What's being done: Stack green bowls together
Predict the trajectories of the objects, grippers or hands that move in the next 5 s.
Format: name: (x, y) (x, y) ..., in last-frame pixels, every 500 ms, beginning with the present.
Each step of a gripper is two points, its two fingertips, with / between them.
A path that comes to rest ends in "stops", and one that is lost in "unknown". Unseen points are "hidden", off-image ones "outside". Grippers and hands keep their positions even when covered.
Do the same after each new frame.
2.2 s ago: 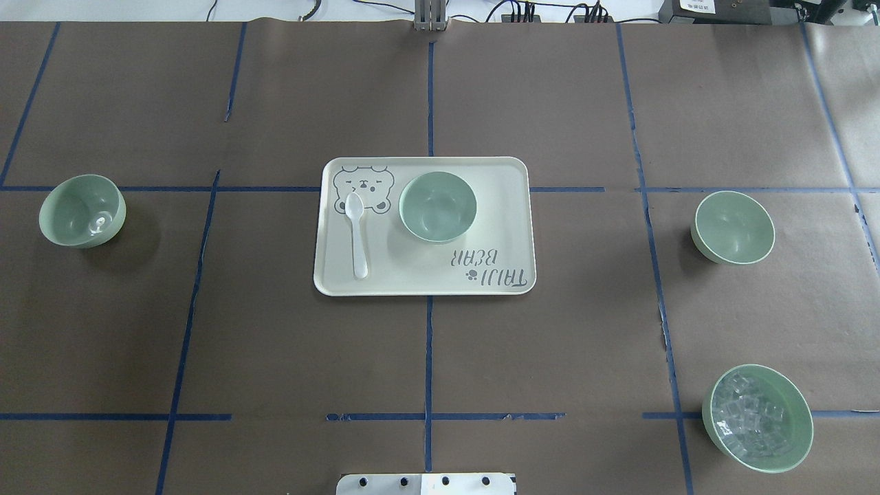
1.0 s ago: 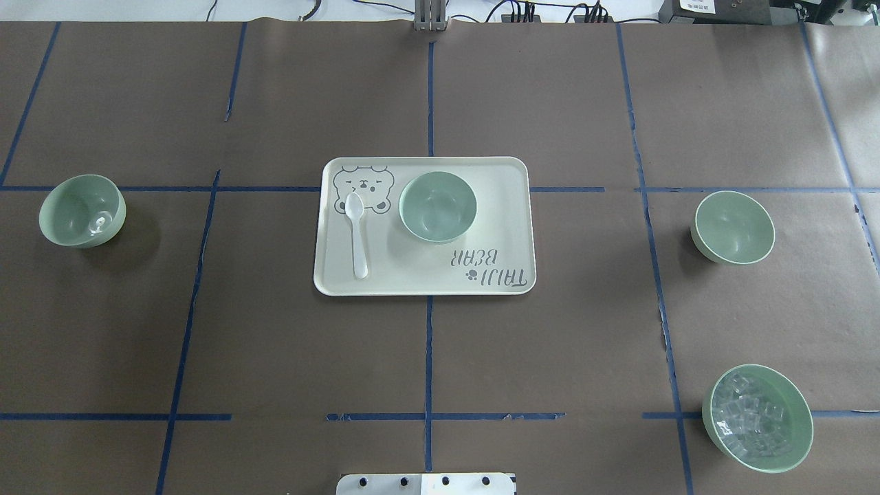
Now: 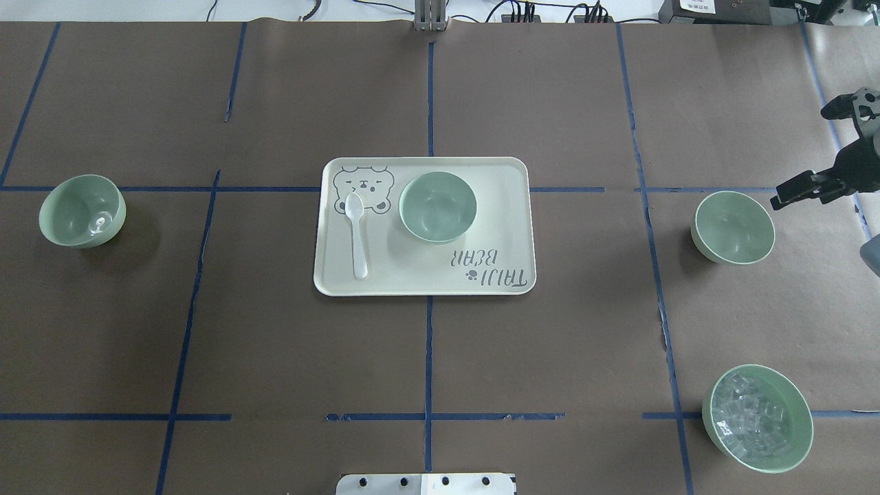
empty green bowl: (733, 228) (733, 228) (728, 226) (720, 222) (698, 204) (665, 180) (636, 164) (608, 156) (565, 161) (512, 175) (460, 189)
empty green bowl: (83, 212) (83, 212) (83, 212) (83, 212) (83, 212) (83, 212) (84, 213) (90, 216) (109, 197) (136, 165) (163, 133)
robot's left gripper: outside outside outside outside outside outside/(35, 191) (29, 203)/(68, 212) (56, 215)/(70, 218) (73, 189)/(75, 189) (115, 141)/(118, 141) (135, 135)/(138, 135)
robot's right gripper: (774, 205)/(818, 199) (752, 222)/(796, 218) (753, 226)/(780, 223) (751, 222)/(753, 222) (726, 205)/(728, 205) (693, 183)/(695, 183) (668, 172)/(669, 172) (638, 163)/(640, 164) (614, 165)/(616, 166) (547, 186)/(549, 187) (496, 203)/(498, 204)

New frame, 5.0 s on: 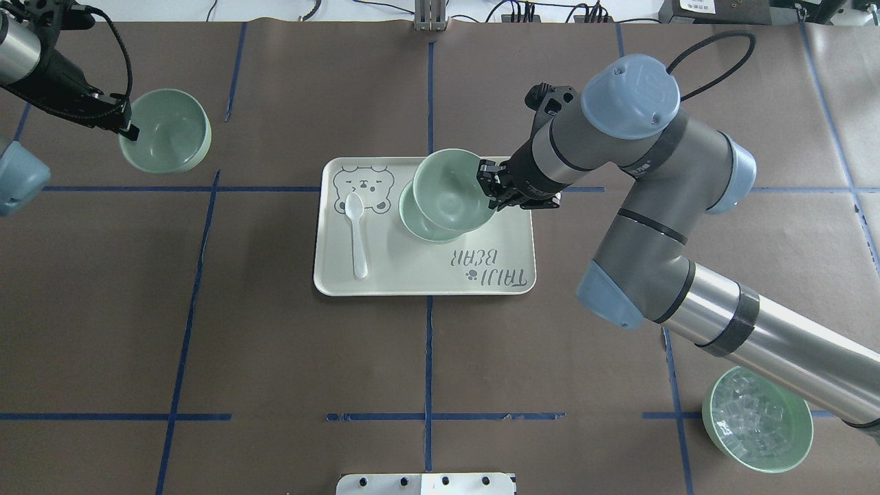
empty green bowl: (455, 190) (445, 197) (436, 196) stops
empty green bowl: (165, 131) (165, 131) (163, 131) (162, 131) (179, 129) (249, 136) (348, 157) (396, 169) (411, 176) (426, 184) (435, 191)
robot's left gripper: (135, 134)/(138, 135) (135, 134)/(137, 135) (134, 134)/(136, 134) (133, 132)/(135, 132) (133, 135)/(135, 135) (215, 145)/(217, 145) (322, 176)/(324, 175) (365, 186)/(368, 185) (390, 197)/(393, 196) (394, 202)/(396, 201) (388, 204)/(405, 199)
robot's right gripper: (494, 203)/(496, 204) (483, 209)/(485, 209) (473, 206)/(475, 207) (475, 207)/(477, 208) (458, 200)/(480, 207) (483, 162)/(532, 183) (567, 153)/(616, 167) (605, 163)/(654, 172) (627, 170)/(676, 176) stops

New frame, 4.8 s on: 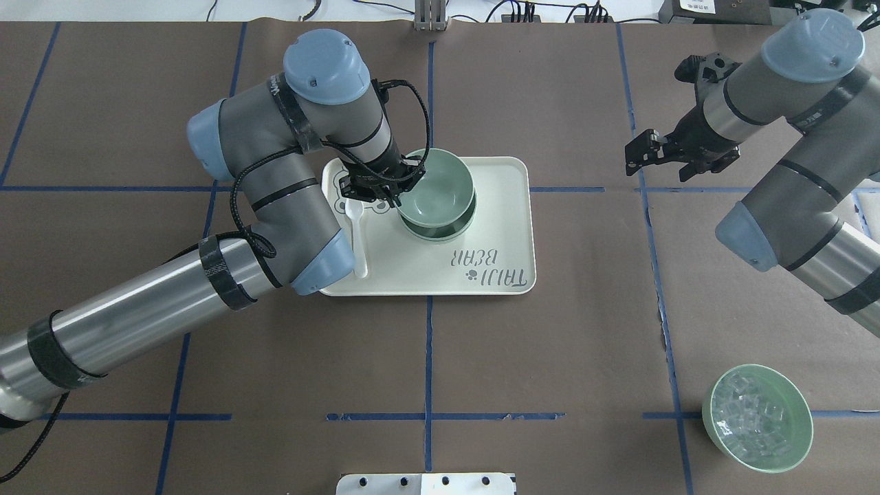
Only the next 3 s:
robot's left gripper: (394, 203)/(397, 202) (381, 199)/(412, 190) (264, 146)/(317, 141) (42, 100)/(94, 119) outside outside outside
robot's right gripper: (629, 171)/(678, 176) (629, 171)/(678, 176) (674, 156)/(724, 161) (781, 143)/(833, 139) (851, 136)/outside (871, 147)/outside (870, 149)/outside

